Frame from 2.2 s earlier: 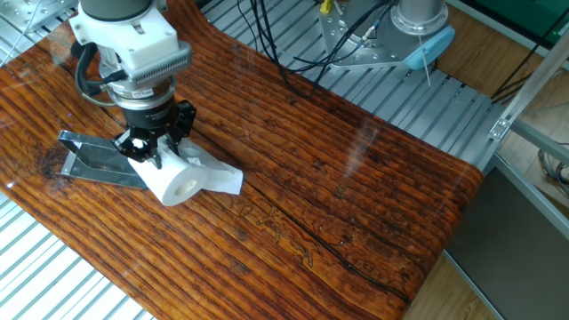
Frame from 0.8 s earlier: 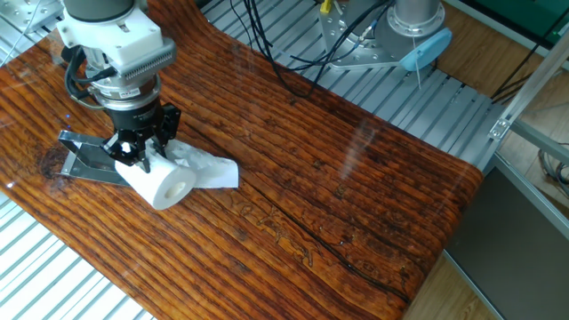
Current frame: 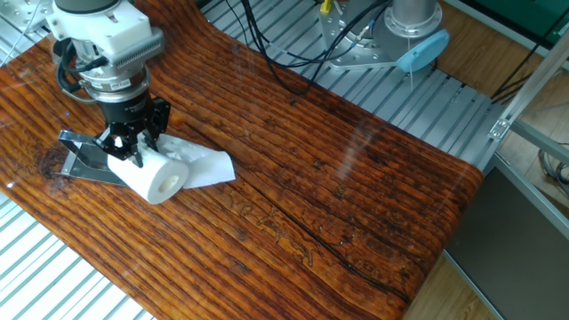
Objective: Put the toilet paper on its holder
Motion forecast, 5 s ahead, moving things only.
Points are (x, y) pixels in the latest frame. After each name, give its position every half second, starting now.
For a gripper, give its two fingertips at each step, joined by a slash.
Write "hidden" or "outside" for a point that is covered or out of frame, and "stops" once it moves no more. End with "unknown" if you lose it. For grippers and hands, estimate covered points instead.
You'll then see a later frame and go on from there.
white toilet paper roll: (150, 171) (150, 170) (147, 167) (148, 163) (153, 159) (158, 154) (161, 152) (165, 148) (169, 144) (172, 141) (165, 135)
gripper: (149, 157)/(148, 158) (147, 157)/(147, 157) (145, 155)/(144, 155) (143, 149)/(142, 149) (149, 145)/(149, 146) (156, 143)/(155, 143) (159, 139)/(159, 140) (165, 140)/(164, 140) (169, 135)/(169, 135) (167, 126)/(166, 126) (158, 117)/(158, 117)

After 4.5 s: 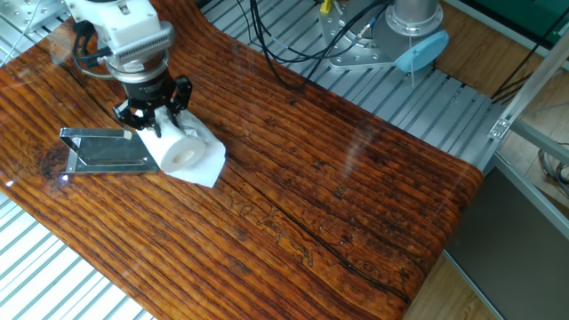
white toilet paper roll: (172, 141) (165, 135) (159, 129) (157, 131) (157, 139) (158, 149) (165, 159) (169, 168) (161, 180) (156, 182) (154, 179)
metal toilet paper holder: (110, 151) (110, 151) (110, 151) (110, 154) (110, 160) (110, 165) stops
gripper: (169, 129)/(168, 129) (160, 118)/(160, 119) (155, 116)/(154, 116) (152, 120)/(151, 120) (154, 129)/(153, 129) (153, 137)/(152, 138) (162, 145)/(162, 145) (166, 153)/(166, 153) (160, 167)/(159, 167) (155, 169)/(154, 169) (152, 165)/(151, 165)

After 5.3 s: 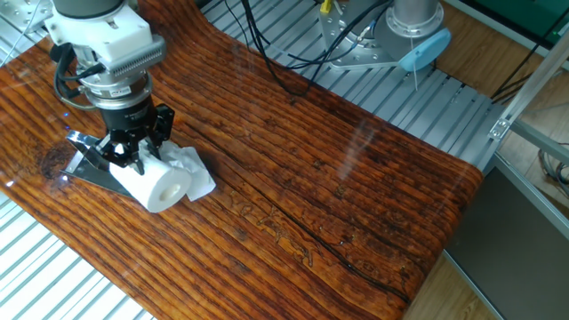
white toilet paper roll: (152, 178) (146, 179) (144, 178) (142, 176) (141, 174) (138, 169) (134, 164) (131, 162) (130, 162) (127, 161) (125, 159)
metal toilet paper holder: (110, 166) (110, 166) (110, 166) (110, 166) (110, 165) (111, 163) (111, 160) (112, 158) stops
gripper: (150, 164)/(150, 164) (145, 164)/(145, 165) (143, 167)/(142, 168) (142, 167)/(141, 168) (140, 163)/(139, 163) (138, 157)/(137, 157) (134, 152)/(133, 152) (129, 150)/(129, 150) (129, 149)/(128, 150) (125, 149)/(125, 149) (123, 146)/(123, 147)

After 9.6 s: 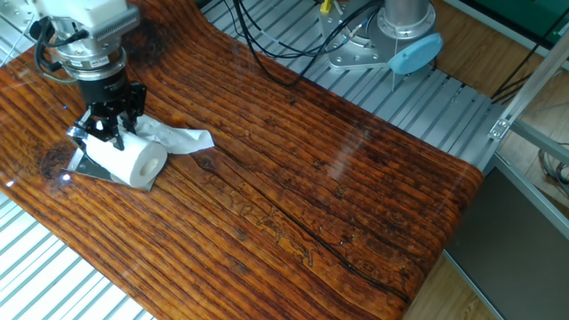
white toilet paper roll: (128, 156) (127, 156) (125, 155) (121, 153) (116, 151) (112, 148) (106, 143) (102, 139) stops
gripper: (130, 142)/(129, 142) (129, 142)/(128, 143) (127, 142)/(126, 142) (124, 140)/(124, 140) (116, 138)/(116, 138) (109, 133)/(109, 133) (111, 123)/(100, 131) (115, 117)/(94, 132) (119, 110)/(88, 132) (123, 102)/(87, 125) (130, 97)/(90, 118)

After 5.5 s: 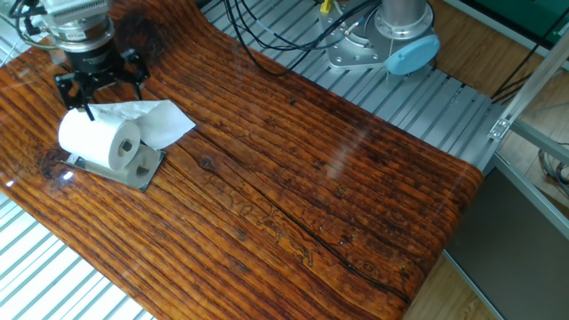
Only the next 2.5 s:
gripper: (139, 99)/(95, 116) (150, 111)/(105, 120) (157, 130)/(119, 129) (155, 142)/(133, 136) (147, 155)/(147, 155) (129, 162)/(129, 162)

